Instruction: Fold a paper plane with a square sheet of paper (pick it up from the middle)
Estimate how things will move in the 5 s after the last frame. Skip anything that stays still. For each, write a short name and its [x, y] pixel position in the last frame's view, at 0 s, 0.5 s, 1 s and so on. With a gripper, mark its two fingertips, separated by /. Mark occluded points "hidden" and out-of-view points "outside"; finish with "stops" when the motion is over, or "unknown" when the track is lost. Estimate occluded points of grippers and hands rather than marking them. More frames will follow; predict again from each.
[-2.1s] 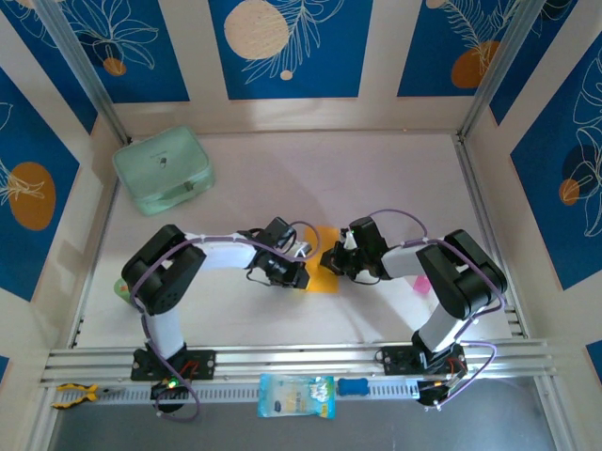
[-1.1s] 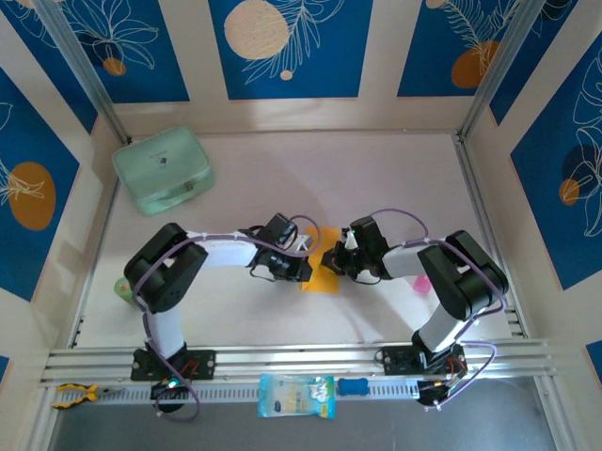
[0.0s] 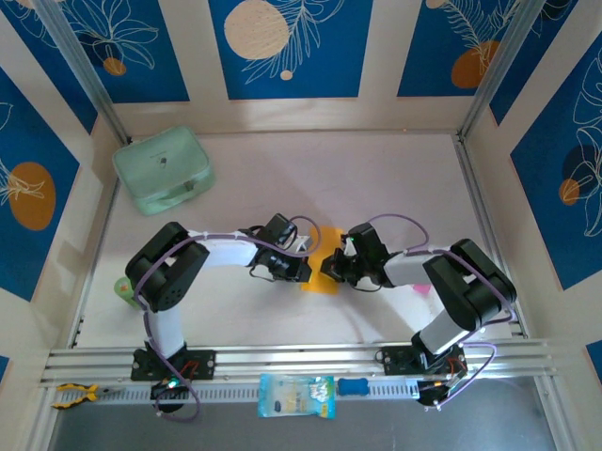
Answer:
robot's left gripper: [309, 280]/[309, 280] [309, 280]/[309, 280] [309, 280]/[309, 280] [313, 264]/[316, 264] [313, 267]/[315, 268] [313, 274]/[313, 275] [312, 278]/[313, 278] stops
robot's right gripper: [321, 270]/[321, 270] [320, 271]/[320, 271] [343, 256]/[343, 256] [340, 264]/[343, 266] [336, 277]/[341, 281] [335, 284]/[344, 291] [334, 284]/[344, 292] [331, 284]/[341, 292] [323, 274]/[333, 282] [324, 260]/[333, 268] [325, 262]/[332, 268]

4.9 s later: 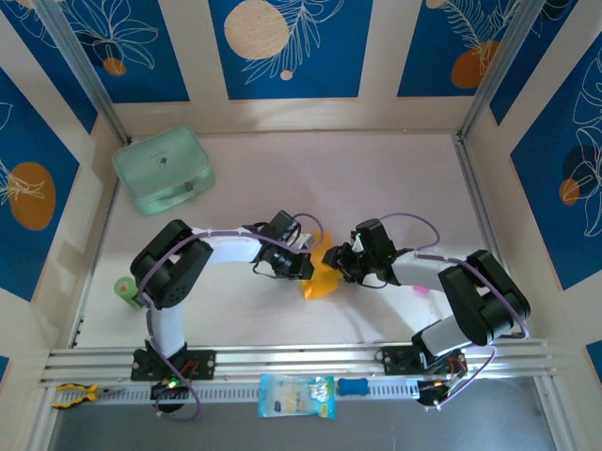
orange folded paper: [319, 265] [318, 265] [318, 263] [319, 260] [338, 251] [341, 253] [326, 262] [312, 268] stops
robot's left gripper: [312, 279]/[312, 279] [311, 280]/[312, 280] [311, 279]/[313, 279] [304, 262]/[310, 262] [274, 252]/[285, 252] [244, 246]/[259, 244] [219, 244]/[234, 239] [218, 245]/[234, 240] [245, 245]/[255, 242] [264, 255]/[272, 252] [277, 266]/[287, 263]
robot's right gripper: [324, 261]/[332, 269] [326, 260]/[331, 265] [327, 260]/[329, 262] [328, 255]/[329, 256] [342, 237]/[343, 237] [359, 243]/[360, 243] [324, 258]/[325, 257] [289, 269]/[300, 264] [316, 266]/[320, 267] [322, 274]/[324, 276] [324, 278]/[326, 279]

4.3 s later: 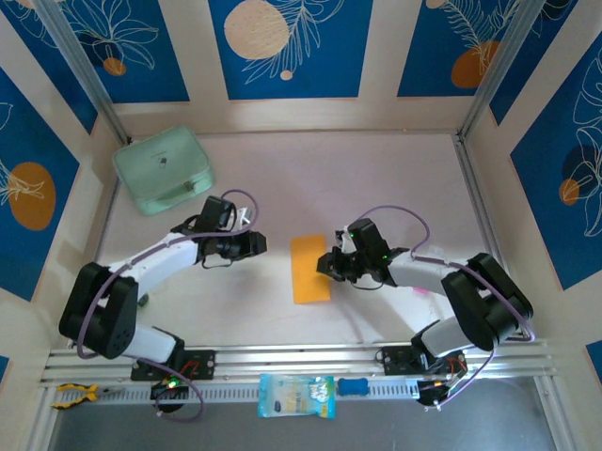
robot's left gripper: [258, 251]/[266, 248] [271, 262]/[279, 259] [288, 278]/[298, 274] [293, 279]/[300, 276] [299, 276]/[299, 276] [299, 275]/[299, 275] [298, 273]/[304, 270] [301, 267]/[302, 266] stops
robot's right gripper: [317, 268]/[319, 269] [324, 278]/[326, 279] [324, 277]/[326, 279] [324, 277]/[326, 279] [326, 278]/[328, 279] [323, 286]/[325, 287] [327, 289]/[329, 291] [330, 289]/[332, 290] [330, 282]/[337, 286] [323, 285]/[339, 285] [315, 296]/[331, 285]

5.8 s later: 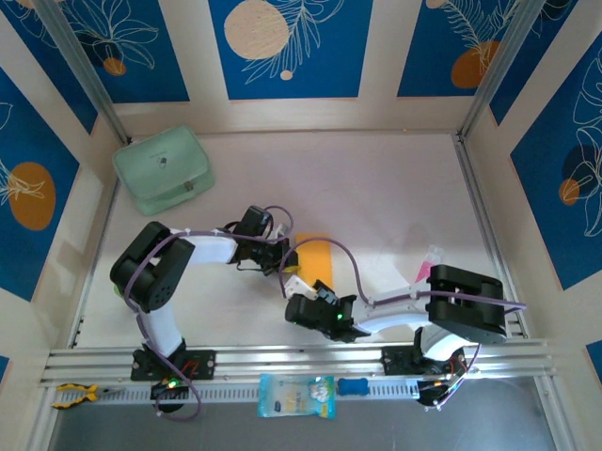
robot's left gripper: [299, 266]/[299, 266] [299, 266]/[299, 266] [299, 266]/[299, 265] [294, 267]/[300, 263] [276, 254]/[288, 249] [279, 245]/[287, 243] [302, 237]/[304, 236] [310, 257]/[312, 257] stops
robot's right gripper: [301, 302]/[315, 285] [303, 296]/[312, 286] [308, 294]/[313, 288] [311, 291]/[312, 290] [309, 282]/[310, 282] [301, 287]/[302, 286] [303, 290]/[304, 290] [303, 291]/[304, 291] [312, 286]/[313, 286] [316, 281]/[317, 281] [317, 283]/[318, 283]

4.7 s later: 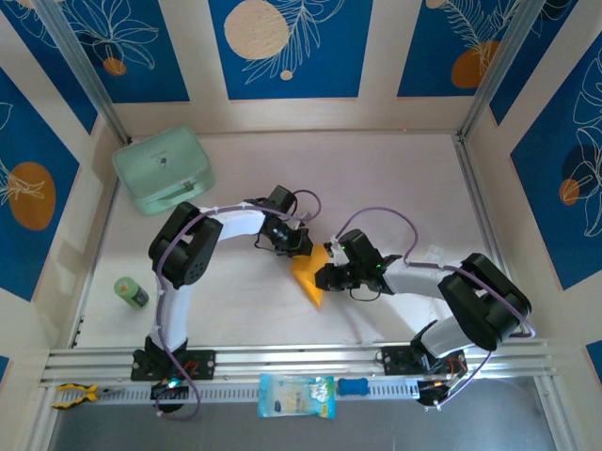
robot's left gripper: [310, 258]/[312, 258] [310, 258]/[312, 258] [310, 258]/[312, 258] [310, 258]/[311, 258] [310, 258]/[311, 258] [306, 256]/[311, 256] [300, 249]/[302, 249] [298, 268]/[298, 268] [303, 272]/[304, 272] [305, 277]/[305, 277] [301, 282]/[301, 282]

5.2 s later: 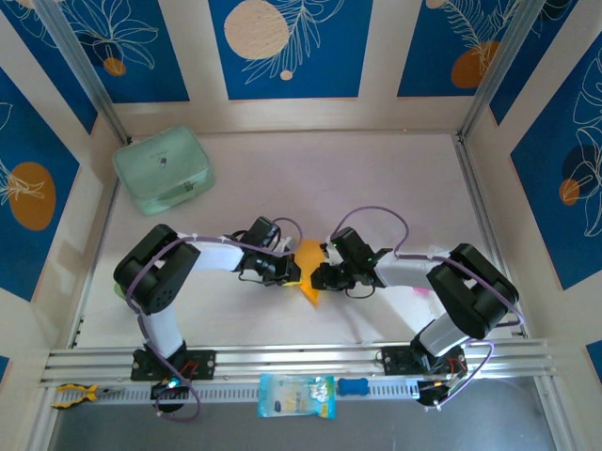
robot's left gripper: [301, 282]/[301, 282] [302, 282]/[302, 282] [302, 282]/[302, 282] [302, 282]/[302, 281] [302, 282]/[303, 282] [303, 282]/[303, 282] [303, 282]/[303, 282] [303, 281]/[303, 281] [304, 284]/[304, 284] [295, 273]/[295, 273] [285, 263]/[286, 263]
robot's right gripper: [314, 283]/[318, 284] [312, 274]/[321, 275] [303, 290]/[305, 290] [303, 294]/[305, 295] [311, 305]/[313, 305] [315, 306]/[317, 307] [306, 290]/[308, 291] [307, 295]/[309, 296] stops

